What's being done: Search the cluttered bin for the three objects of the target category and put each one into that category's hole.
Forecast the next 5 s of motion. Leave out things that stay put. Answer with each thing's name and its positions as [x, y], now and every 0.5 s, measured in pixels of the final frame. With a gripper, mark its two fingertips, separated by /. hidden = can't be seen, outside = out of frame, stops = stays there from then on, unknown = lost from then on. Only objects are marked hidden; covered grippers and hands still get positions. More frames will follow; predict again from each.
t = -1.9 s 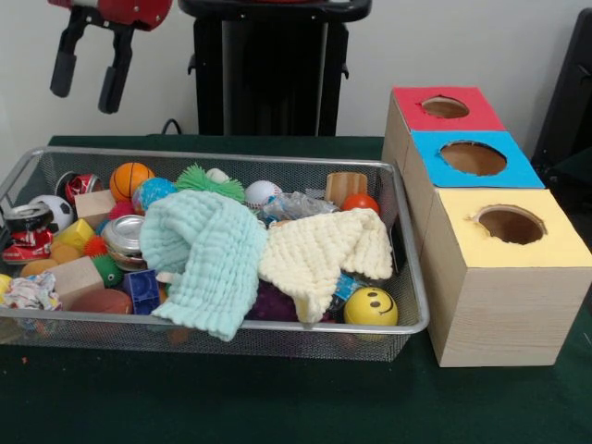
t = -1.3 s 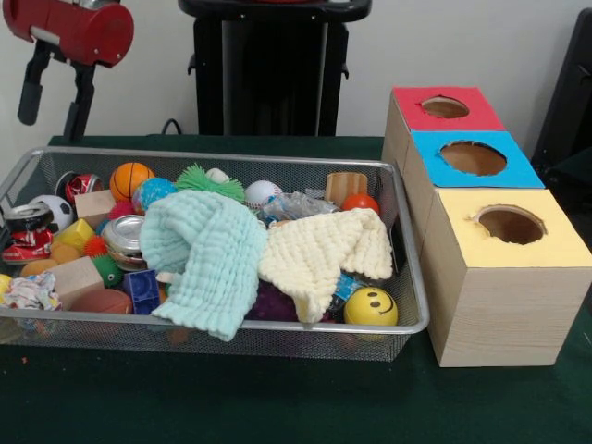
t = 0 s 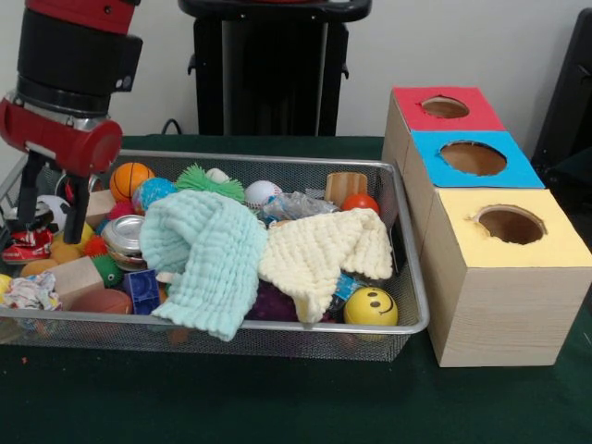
gripper: [57, 236]/[22, 221] [57, 283]/[21, 270] [47, 320]/[13, 307] [36, 335]/[0, 322] [27, 330]/outside [31, 329]/outside [34, 329]/outside [33, 326]/outside [32, 319]/outside [30, 307]/outside [48, 301]/[14, 290]

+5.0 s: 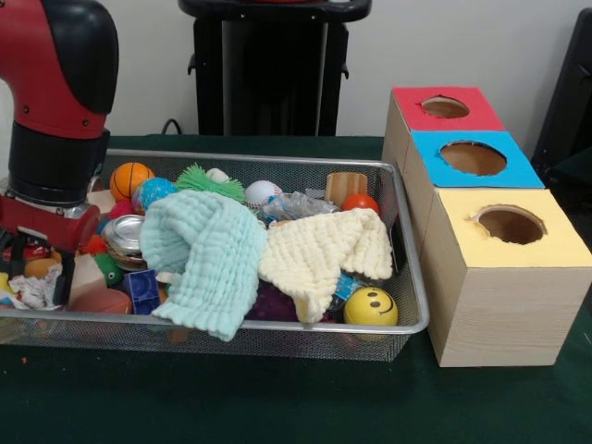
crumpled colorful paper wrapper: [33, 298] [36, 296] [31, 308] [33, 305] [35, 267] [61, 206] [152, 181] [258, 168] [340, 142] [432, 151] [504, 165]
gripper: [48, 301]/[14, 290] [55, 300]/[21, 289] [40, 302]/[40, 302] [49, 308]/[49, 308] [42, 257]/[42, 257] [72, 183]/[72, 183] [166, 164]/[166, 164] [275, 145]/[275, 145] [351, 121]/[351, 121] [453, 126]/[453, 126] [521, 140]/[521, 140]

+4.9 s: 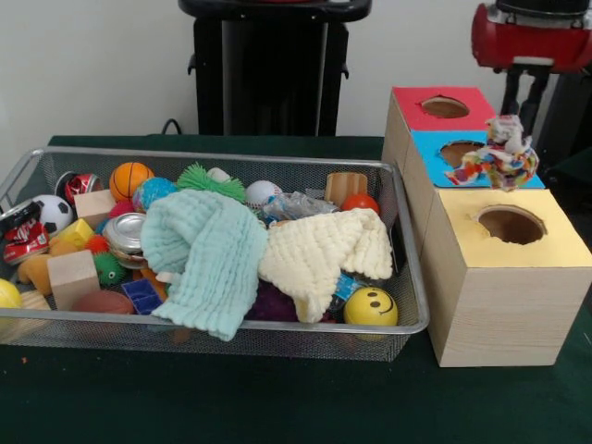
crumpled colorful paper wrapper: [497, 157] [516, 181] [522, 200] [525, 217] [506, 227] stops
gripper: [504, 133]/[504, 133] [529, 165]/[529, 165] [535, 194]/[535, 194] [528, 214]/[528, 214] [492, 235]/[492, 235] [494, 236]/[494, 236] [523, 239]/[485, 233] [521, 237]/[483, 231] [485, 199]/[447, 189] [456, 157]/[415, 142] [395, 163]/[352, 145]

